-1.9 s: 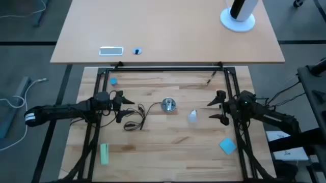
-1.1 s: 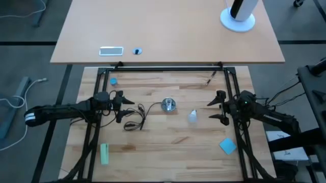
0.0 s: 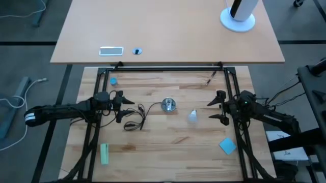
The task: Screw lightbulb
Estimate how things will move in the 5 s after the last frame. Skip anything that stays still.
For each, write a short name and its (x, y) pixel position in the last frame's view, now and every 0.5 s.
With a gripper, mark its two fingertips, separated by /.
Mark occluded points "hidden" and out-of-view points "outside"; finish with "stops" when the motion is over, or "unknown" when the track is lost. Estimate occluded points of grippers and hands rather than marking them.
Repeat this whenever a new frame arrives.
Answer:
robot's left gripper: (135, 104)/(134, 111) (135, 104)/(134, 111) (135, 104)/(134, 111) (135, 104)/(134, 111) (135, 104)/(134, 111) (135, 104)/(134, 111) (135, 104)/(134, 111) (135, 104)/(134, 111) (135, 104)/(134, 111) (135, 100)/(135, 106) (130, 92)/(129, 98)
robot's right gripper: (209, 117)/(207, 106) (209, 117)/(207, 106) (209, 117)/(207, 106) (209, 117)/(207, 106) (209, 117)/(207, 106) (209, 117)/(207, 106) (209, 117)/(207, 106) (209, 117)/(207, 106) (209, 117)/(207, 106) (209, 117)/(207, 106) (213, 110)/(209, 99)

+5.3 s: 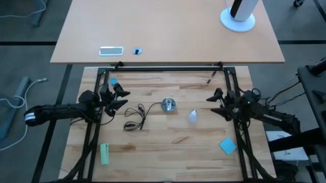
robot's left gripper: (131, 93)/(129, 100) (125, 109)/(120, 118) (125, 105)/(122, 115) (146, 104)/(144, 113) (157, 107)/(156, 116) (169, 106)/(168, 114) (174, 105)/(174, 113) (170, 94)/(173, 101) (176, 98)/(176, 105) (169, 95)/(173, 101) (162, 107)/(162, 109)
robot's right gripper: (210, 109)/(206, 100) (210, 111)/(204, 101) (199, 103)/(196, 92) (194, 103)/(190, 92) (186, 100)/(184, 90) (180, 102)/(178, 93) (184, 107)/(181, 98) (187, 112)/(185, 104) (190, 111)/(188, 103) (190, 110)/(188, 103) (191, 113)/(191, 105)

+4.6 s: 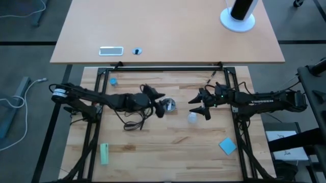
white lightbulb: (193, 116) (193, 116) (193, 116) (194, 117) (190, 121) (185, 126) (186, 130) (185, 132) (180, 135) (176, 136) (175, 130)
robot's left gripper: (165, 95)/(169, 100) (161, 108)/(161, 110) (157, 107)/(158, 112) (155, 105)/(157, 111) (157, 104)/(158, 109) (157, 105)/(158, 109) (156, 105)/(157, 110) (154, 121)/(154, 124) (160, 129)/(160, 132) (165, 130)/(165, 133) (166, 128)/(166, 130)
robot's right gripper: (190, 111)/(188, 103) (192, 114)/(191, 106) (190, 113)/(190, 106) (196, 115)/(193, 108) (198, 121)/(193, 115) (191, 124)/(187, 118) (192, 131)/(188, 124) (189, 138)/(187, 132) (186, 135)/(183, 130) (181, 140)/(177, 132) (178, 136)/(177, 132)

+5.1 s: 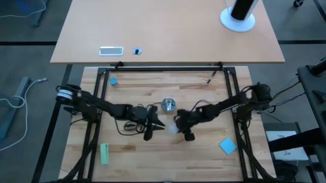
white lightbulb: (175, 129) (174, 99) (169, 96) (168, 96) (168, 96) (167, 97) (166, 98) (166, 99) (167, 100) (168, 99) (171, 95)
robot's left gripper: (165, 126)/(164, 129) (155, 99)/(155, 102) (156, 87)/(158, 92) (160, 82)/(163, 88) (166, 83)/(168, 88) (167, 87)/(169, 91) (168, 89)/(169, 92) (167, 91)/(168, 93) (169, 90)/(170, 92) stops
robot's right gripper: (177, 133)/(176, 129) (171, 103)/(172, 99) (166, 99)/(166, 95) (166, 100)/(166, 97) (166, 99)/(166, 96) (166, 100)/(166, 97) (164, 103)/(164, 99) (164, 102)/(164, 99) (164, 104)/(164, 97) (164, 101)/(165, 96) (168, 98)/(169, 94)

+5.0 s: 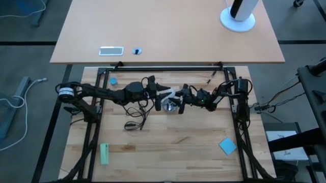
robot's left gripper: (170, 88)/(171, 92) (170, 85)/(171, 90) (165, 84)/(166, 88) (164, 92)/(165, 99) (167, 93)/(168, 102) (168, 92)/(170, 100) (168, 92)/(170, 100) (168, 93)/(170, 100) (167, 93)/(170, 99) (169, 91)/(171, 97) (168, 90)/(171, 97)
robot's right gripper: (168, 98)/(169, 94) (168, 98)/(169, 94) (164, 101)/(165, 97) (165, 101)/(165, 97) (165, 101)/(165, 96) (165, 101)/(165, 96) (169, 99)/(170, 95) (168, 101)/(169, 97) (167, 103)/(169, 99) stops

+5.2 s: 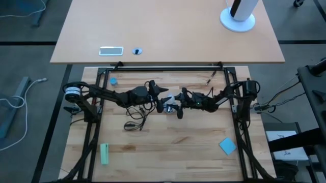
robot's left gripper: (168, 90)/(171, 96) (168, 89)/(171, 96) (162, 86)/(164, 94) (157, 97)/(158, 103) (162, 102)/(162, 102) (167, 102)/(167, 102) (165, 100)/(165, 100) (165, 102)/(165, 102) (164, 100)/(164, 100) (163, 103)/(163, 103) (164, 102)/(164, 102)
robot's right gripper: (167, 105)/(169, 99) (169, 105)/(171, 99) (171, 106)/(173, 100) (175, 108)/(176, 103) (178, 98)/(178, 98) (175, 100)/(175, 100) (175, 105)/(175, 105) (176, 100)/(176, 100) stops

